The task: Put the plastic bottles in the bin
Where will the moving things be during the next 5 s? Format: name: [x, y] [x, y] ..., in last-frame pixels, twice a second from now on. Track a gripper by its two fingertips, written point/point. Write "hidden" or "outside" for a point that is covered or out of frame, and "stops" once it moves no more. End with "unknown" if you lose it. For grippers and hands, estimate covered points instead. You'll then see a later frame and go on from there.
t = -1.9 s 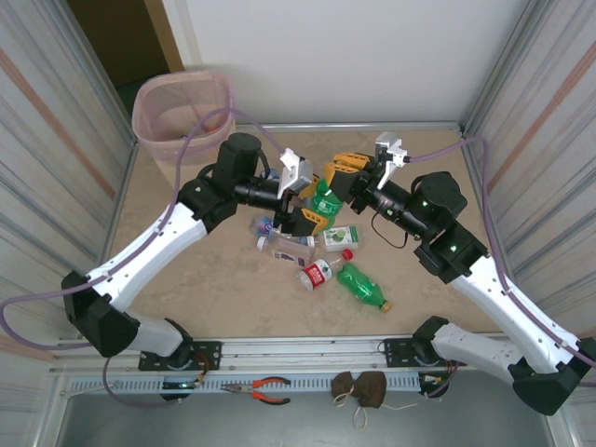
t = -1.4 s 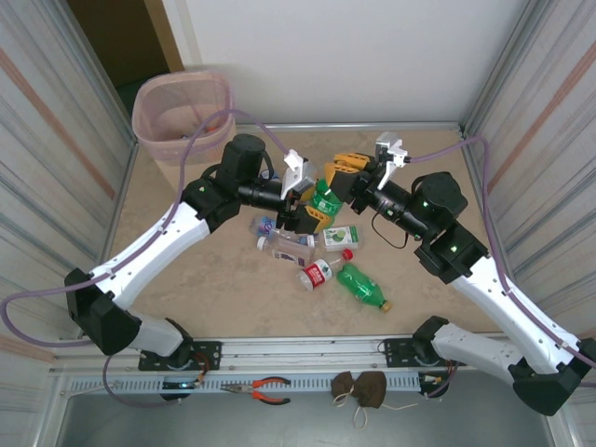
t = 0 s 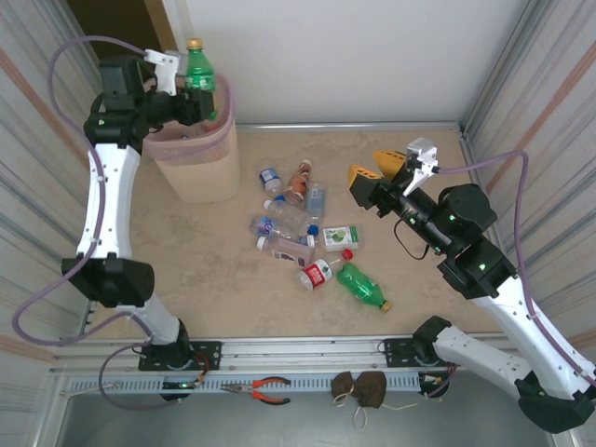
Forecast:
green bottle with yellow cap: [200, 83] [192, 98] [196, 117] [194, 125] [192, 133] stops
robot's left gripper: [200, 94]/[215, 98] [187, 112]/[201, 111] [190, 137]/[207, 134] [185, 131]/[205, 128] [179, 115]/[200, 114] [184, 128]/[204, 127] [192, 150]/[209, 149] [193, 152]/[211, 151] [197, 152]/[215, 152] [201, 153]/[218, 152] [207, 153]/[224, 154]
robot's right gripper: [354, 166]/[375, 154] [353, 165]/[374, 154] [355, 164]/[377, 153] [359, 165]/[381, 154] [350, 176]/[373, 167] [347, 215]/[370, 207] [356, 264]/[381, 262] [357, 292]/[387, 294] [350, 305]/[375, 304] [356, 317]/[372, 316] [361, 314]/[371, 313]

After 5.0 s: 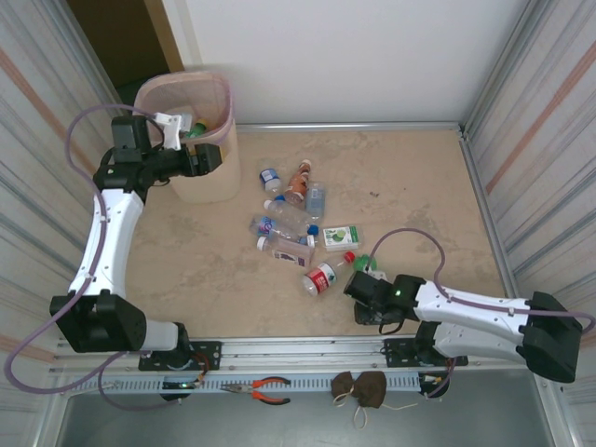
green bottle with yellow cap: [368, 279] [367, 242] [355, 207] [338, 188] [325, 172] [313, 157] [301, 142] [253, 126] [195, 111] [177, 118] [185, 128]
robot's left gripper: [207, 153]/[224, 154] [231, 147]/[246, 153] [292, 159]/[298, 182] [330, 171]/[330, 202] [340, 176]/[339, 201] [341, 177]/[340, 198] [313, 153]/[319, 168] [199, 90]/[216, 97] [165, 105]/[184, 106] [168, 133]/[185, 134] [173, 149]/[193, 149]
robot's right gripper: [361, 313]/[372, 313] [357, 272]/[368, 270] [342, 238]/[352, 232] [324, 217]/[333, 208] [322, 207]/[332, 199] [323, 206]/[333, 198] [329, 207]/[350, 191] [334, 206]/[358, 189] [331, 203]/[355, 187] [335, 199]/[359, 183] [337, 197]/[361, 181]

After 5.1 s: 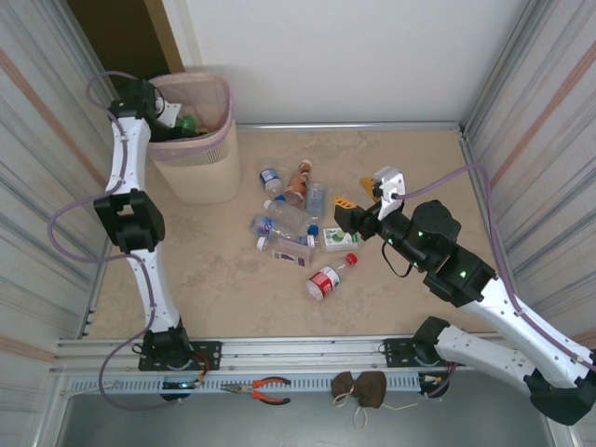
clear bottle with red label: [330, 277] [330, 277] [330, 277] [330, 277] [330, 277] [330, 277] [332, 276] [341, 266] [351, 224] [341, 197] [337, 191]
robot's left gripper: [172, 148]/[194, 148] [164, 125]/[189, 125] [168, 115]/[192, 115] [204, 130]/[226, 133] [224, 143]/[245, 148] [230, 149]/[250, 155] [230, 150]/[251, 156] [243, 153]/[261, 160] [310, 171]/[317, 195] [344, 180]/[344, 211] [347, 189]/[347, 209]
robot's right gripper: [337, 197]/[361, 181] [339, 197]/[363, 190] [353, 213]/[373, 223] [359, 239]/[373, 255] [352, 250]/[363, 265] [346, 250]/[357, 264] [348, 256]/[355, 265] [361, 241]/[367, 249] [371, 183]/[379, 184] [349, 158]/[357, 153] [344, 158]/[352, 153]

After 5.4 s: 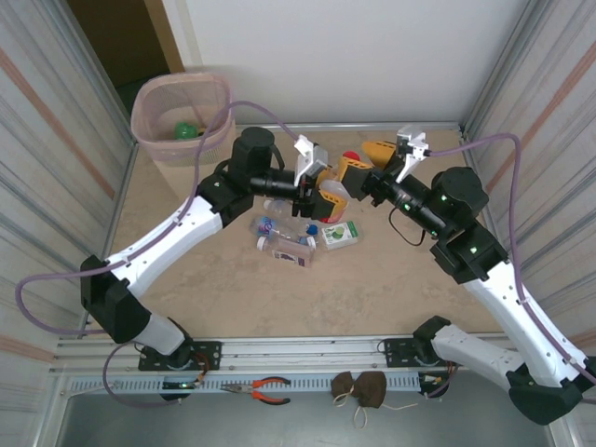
clear bottle with red label: [336, 189] [259, 106] [201, 88] [197, 101] [202, 114] stops
robot's left gripper: [344, 185]/[344, 204] [261, 104]/[275, 115] [193, 82]/[207, 72] [185, 97]/[195, 83] [190, 113]/[202, 91] [174, 91]/[190, 68] [198, 84]/[217, 72] [231, 106]/[252, 111] [245, 174]/[266, 169] [246, 230]/[261, 213] [271, 252]/[283, 230]
robot's right gripper: [344, 158]/[364, 145] [370, 160]/[394, 147] [370, 160]/[395, 147] [371, 164]/[397, 152] [374, 165]/[400, 155] [375, 165]/[401, 155] [374, 166]/[400, 156] [373, 169]/[399, 159] [371, 169]/[397, 160] [371, 170]/[397, 162] [378, 173]/[403, 165]

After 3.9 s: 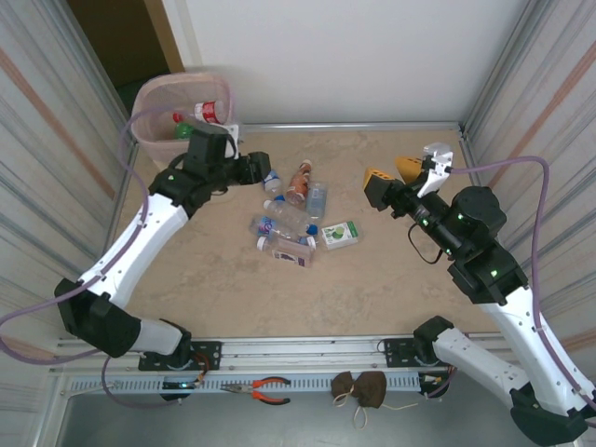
clear square bottle with white cap: [286, 250] [286, 250] [286, 250] [286, 250] [285, 253] [283, 255] [269, 245] [233, 208] [193, 138] [185, 97] [191, 100]
robot's left gripper: [246, 164]/[266, 162] [242, 224]/[257, 208] [268, 250]/[280, 228] [278, 260]/[289, 239] [277, 265]/[286, 247] [277, 264]/[283, 250] [266, 253]/[272, 240] [226, 209]/[234, 200] [177, 137]/[190, 134] [168, 88]/[181, 87] [197, 99]/[207, 99]
robot's right gripper: [371, 169]/[396, 160] [371, 170]/[396, 162] [376, 173]/[402, 165] [380, 176]/[405, 168] [380, 176]/[406, 168] [379, 176]/[405, 168] [379, 176]/[405, 168] [375, 174]/[400, 167] [369, 173]/[395, 166] stops

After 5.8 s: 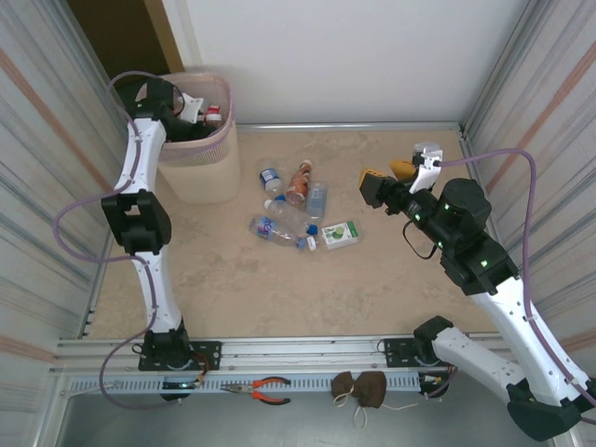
robot's left gripper: [211, 142]/[220, 142] [211, 144]/[227, 144] [197, 110]/[216, 112] [199, 104]/[216, 105] [213, 120]/[229, 123] [213, 130]/[229, 133] [214, 130]/[230, 133] [214, 130]/[229, 133] [214, 131]/[229, 134] [215, 132]/[230, 134] [217, 136]/[231, 140]
robot's right gripper: [366, 169]/[392, 163] [366, 168]/[392, 162] [365, 168]/[390, 162] [361, 173]/[386, 178] [346, 187]/[371, 190] [333, 240]/[343, 215] [340, 248]/[339, 222] [330, 247]/[328, 220] [327, 252]/[324, 231] [330, 259]/[329, 240] [322, 254]/[328, 237]

